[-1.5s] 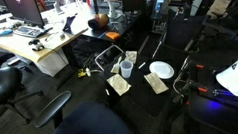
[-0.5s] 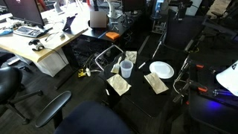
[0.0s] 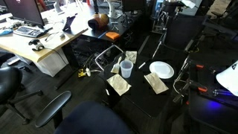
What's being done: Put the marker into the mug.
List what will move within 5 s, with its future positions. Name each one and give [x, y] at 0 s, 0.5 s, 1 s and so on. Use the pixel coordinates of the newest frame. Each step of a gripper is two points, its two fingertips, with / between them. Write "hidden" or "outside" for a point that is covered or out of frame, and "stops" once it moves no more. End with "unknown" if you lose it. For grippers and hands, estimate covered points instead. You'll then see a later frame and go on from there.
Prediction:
white marker with black cap: [142, 65] [142, 65] [142, 65] [142, 65] [142, 65] [142, 65] [142, 65] [142, 65] [142, 65] [141, 63] [138, 55]
gripper: [158, 25]/[162, 32] [152, 39]/[161, 45] [152, 40]/[161, 46] [145, 46]/[154, 52] [141, 55]/[149, 60] [138, 58]/[146, 63] [137, 61]/[146, 66] [139, 64]/[146, 68] [141, 66]/[143, 68] [139, 65]/[140, 66] [134, 55]/[135, 56]

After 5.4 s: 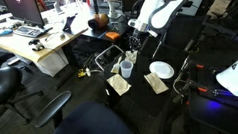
white marker with black cap: [133, 51] [129, 49] [126, 46] [125, 46] [126, 48] [128, 51] [128, 54] [127, 57] [126, 60] [126, 61] [126, 62]
gripper: [131, 51]/[131, 52] [126, 48]/[127, 49] [124, 44]/[125, 45] [123, 44]/[124, 45] [123, 47]/[124, 48] [124, 49]/[126, 50] [124, 52]/[126, 53] [124, 55]/[126, 56] [124, 57]/[125, 58] [123, 58]/[125, 59] [122, 60]/[124, 61]

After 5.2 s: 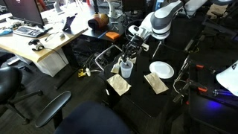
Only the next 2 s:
white marker with black cap: [125, 63] [125, 64] [126, 67] [126, 71] [126, 71]
gripper: [122, 61]/[124, 62] [122, 63]/[124, 64] [120, 63]/[124, 65] [117, 58]/[126, 65] [117, 53]/[126, 59]

